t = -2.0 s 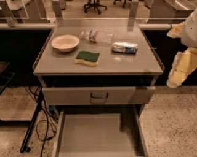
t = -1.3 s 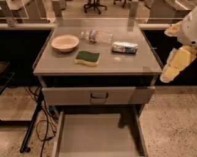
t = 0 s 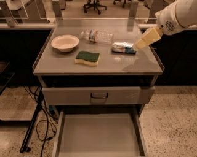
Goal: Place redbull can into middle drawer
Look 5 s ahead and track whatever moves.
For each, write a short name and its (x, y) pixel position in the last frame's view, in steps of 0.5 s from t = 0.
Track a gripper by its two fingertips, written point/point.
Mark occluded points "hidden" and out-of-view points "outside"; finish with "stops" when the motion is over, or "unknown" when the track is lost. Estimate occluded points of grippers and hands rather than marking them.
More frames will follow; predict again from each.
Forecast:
robot gripper with yellow fingers: (135, 48)/(156, 14) (131, 47)/(150, 15) (127, 45)/(144, 16) (124, 45)/(138, 18) (124, 45)/(135, 19) (123, 46)/(132, 21) (119, 50)/(128, 26) (120, 52)/(128, 29) (120, 51)/(127, 32) (120, 48)/(126, 35) (120, 46)/(124, 38)

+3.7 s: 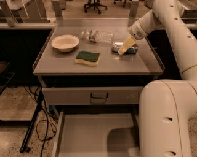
silver and blue Red Bull can: (125, 48) (125, 46) (125, 45) (125, 44) (124, 44) (124, 43) (127, 40) (138, 38) (146, 45) (146, 54) (144, 61)
robot gripper with yellow fingers: (120, 53)/(128, 29) (120, 50)/(127, 33) (120, 47)/(125, 36) (120, 46)/(124, 38) (119, 45)/(123, 38) (119, 44)/(123, 36) (122, 41)/(125, 32) (130, 39)/(135, 29) (138, 46)/(143, 35) (138, 55)/(143, 45) (136, 63)/(140, 52)

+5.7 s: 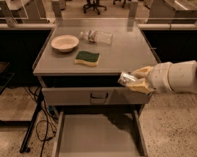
silver and blue Red Bull can: (136, 84) (128, 98) (125, 102) (122, 106) (118, 113) (114, 120) (111, 127) (110, 128) (109, 128) (105, 128) (103, 129)
robot gripper with yellow fingers: (127, 86)/(131, 74) (120, 99)/(123, 88) (117, 104)/(120, 92) (114, 107)/(118, 96) (111, 115)/(114, 104) (108, 122)/(111, 112) (105, 128)/(108, 118) (104, 128)/(107, 120) (103, 128)/(106, 120) (100, 129)/(103, 121) (98, 130)/(101, 122)

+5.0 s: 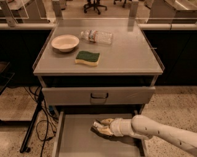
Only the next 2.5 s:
silver and blue Red Bull can: (103, 129) (101, 131) (100, 133) stops
robot gripper with yellow fingers: (98, 130)/(101, 122) (96, 132)/(99, 124) (95, 134)/(98, 126) (95, 134)/(98, 126) (94, 136)/(100, 124) (94, 139)/(101, 123)

